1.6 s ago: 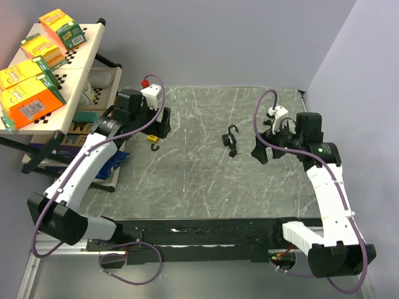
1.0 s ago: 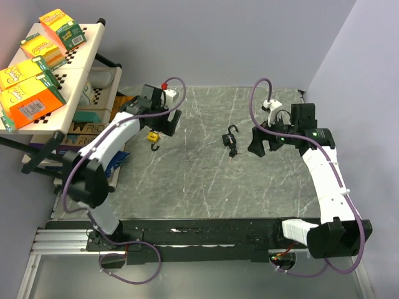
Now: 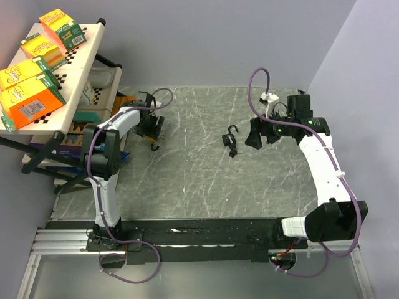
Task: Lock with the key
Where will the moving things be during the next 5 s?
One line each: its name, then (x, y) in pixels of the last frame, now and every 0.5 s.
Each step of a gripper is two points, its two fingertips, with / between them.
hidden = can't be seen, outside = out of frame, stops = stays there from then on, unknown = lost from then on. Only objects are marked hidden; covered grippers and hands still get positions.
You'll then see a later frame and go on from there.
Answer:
yellow padlock: (153, 142) (153, 142) (153, 142) (167, 147) (188, 155) (192, 166) (196, 176) (197, 181) (200, 178) (204, 173) (207, 169)
small silver keys: (161, 136) (161, 135) (161, 136) (174, 140) (196, 146) hidden hidden hidden hidden hidden hidden
robot's left gripper: (144, 136)/(157, 140) (146, 135)/(157, 138) (147, 138)/(156, 140) (166, 143)/(173, 146) (188, 154)/(191, 158) (198, 172)/(199, 177) (200, 176)/(201, 181) (201, 176)/(201, 182) (200, 175)/(200, 182) (191, 160)/(193, 171) (190, 167)/(192, 178)
robot's right gripper: (246, 143)/(261, 134) (246, 139)/(261, 131) (245, 136)/(260, 126) (244, 138)/(259, 124) (225, 169)/(229, 145) (210, 174)/(209, 158) (206, 181)/(202, 167) (203, 181)/(200, 170) (201, 178)/(198, 170) (209, 171)/(208, 164) (209, 165)/(209, 157)

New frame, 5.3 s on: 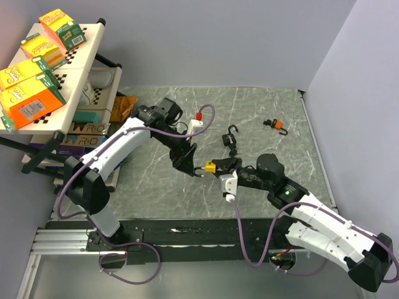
robot's left gripper: (192, 163)/(194, 174) (193, 157)/(195, 166) (195, 163)/(195, 173) (197, 169)/(196, 175) (197, 170)/(197, 175) stops
robot's right gripper: (211, 170)/(211, 161) (210, 169)/(211, 160) (209, 174)/(210, 165) (208, 174)/(209, 165) (207, 173)/(208, 164) (208, 172)/(209, 162) (209, 175)/(210, 162) (210, 173)/(210, 165) (207, 171)/(208, 164) (204, 170)/(205, 163) (201, 169)/(202, 162)

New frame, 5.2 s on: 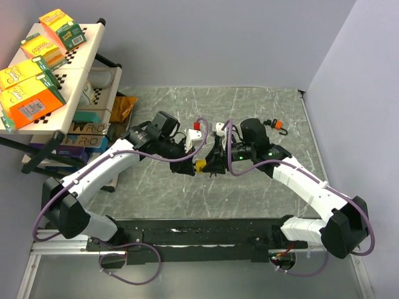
yellow padlock: (200, 165) (200, 163) (202, 163) (204, 155) (206, 138) (209, 120) (206, 107) (197, 107) (194, 106) (186, 109) (183, 110)
small silver keys: (213, 173) (214, 171) (216, 171) (216, 170) hidden hidden hidden hidden hidden (190, 121) (190, 123)
robot's left gripper: (196, 173)/(196, 174) (196, 171)/(196, 172) (198, 170)/(198, 171) (199, 169)/(199, 170) (188, 135)/(195, 149) (189, 117)/(200, 121) (195, 109)/(201, 101) (194, 112)/(199, 103) (192, 108)/(195, 102) (181, 109)/(185, 103) (182, 110)/(186, 105)
robot's right gripper: (200, 170)/(201, 163) (201, 167)/(202, 160) (204, 168)/(205, 160) (203, 168)/(203, 161) (214, 138)/(216, 134) (211, 124)/(215, 121) (201, 112)/(207, 106) (192, 110)/(198, 104) (189, 109)/(195, 104) (196, 117)/(205, 106) (190, 120)/(194, 114)

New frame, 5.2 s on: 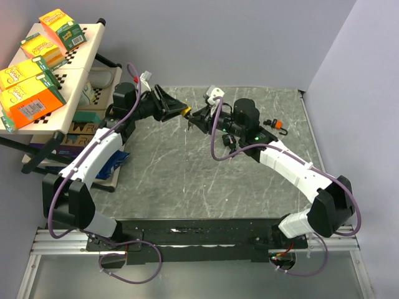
yellow padlock: (183, 110) (184, 112) (179, 107) (168, 107) (164, 120) (162, 128) (166, 129) (177, 127) (185, 133) (191, 139) (194, 142)
small silver keys: (190, 123) (190, 125) (194, 129) (195, 140) (183, 143) (177, 143) (181, 146) stops
robot's left gripper: (183, 111)/(187, 106) (183, 112)/(187, 107) (174, 107)/(179, 101) (166, 102)/(172, 99) (160, 122)/(168, 121) (157, 125)/(165, 124) (161, 131)/(169, 129) (176, 124)/(181, 122) (182, 130)/(184, 127) (192, 140)/(192, 138) (194, 143)/(195, 141)
robot's right gripper: (189, 119)/(192, 115) (191, 116)/(191, 116) (196, 123)/(196, 123) (197, 138)/(197, 138) (184, 142)/(184, 142) (178, 143)/(178, 143) (179, 141)/(190, 140) (194, 126)/(206, 115) (203, 153)/(208, 129) (193, 158)/(198, 132) (191, 157)/(195, 132)

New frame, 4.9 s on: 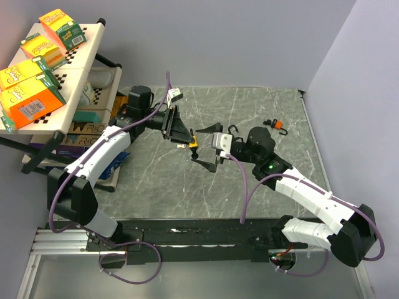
yellow padlock: (193, 142) (194, 143) (194, 145) (194, 145) (192, 143) (190, 140) (182, 136) (169, 138) (165, 143) stops
robot's left gripper: (194, 143)/(194, 141) (195, 144)/(195, 142) (196, 147)/(196, 144) (196, 148)/(196, 145) (194, 146)/(194, 144) (193, 144)/(195, 143) (180, 132)/(187, 133) (166, 138)/(174, 139) (161, 144)/(170, 145) (161, 144)/(170, 144) (157, 132)/(175, 133)
robot's right gripper: (191, 158)/(195, 131) (192, 158)/(195, 135) (194, 159)/(195, 139) (193, 156)/(194, 141) (191, 153)/(192, 140) (190, 152)/(192, 139) (205, 157)/(211, 135) (223, 152)/(234, 135) (224, 153)/(234, 137) (222, 150)/(232, 134) (222, 145)/(234, 132)

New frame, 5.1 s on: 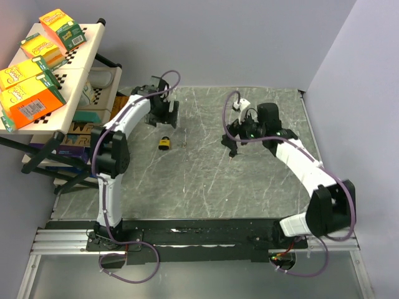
black padlock: (230, 138) (230, 138) (230, 138) (230, 138) (229, 139) (225, 134) (218, 125) (213, 138) (209, 154) (207, 160) (208, 163)
robot's left gripper: (157, 126)/(175, 127) (155, 104)/(174, 107) (157, 109)/(175, 112) (157, 108)/(175, 110) (154, 106)/(173, 108) (156, 110)/(172, 111) (168, 106)/(178, 112) (186, 129)/(186, 153) (188, 129)/(185, 153) (197, 146)/(193, 159) (200, 149)/(197, 157)
robot's right gripper: (222, 142)/(235, 130) (226, 139)/(242, 135) (225, 140)/(241, 136) (219, 141)/(234, 137) (221, 143)/(233, 141) (218, 145)/(229, 142) (213, 132)/(220, 123) (210, 147)/(213, 138) (209, 165)/(208, 155) (209, 171)/(206, 162) (210, 174)/(207, 165)

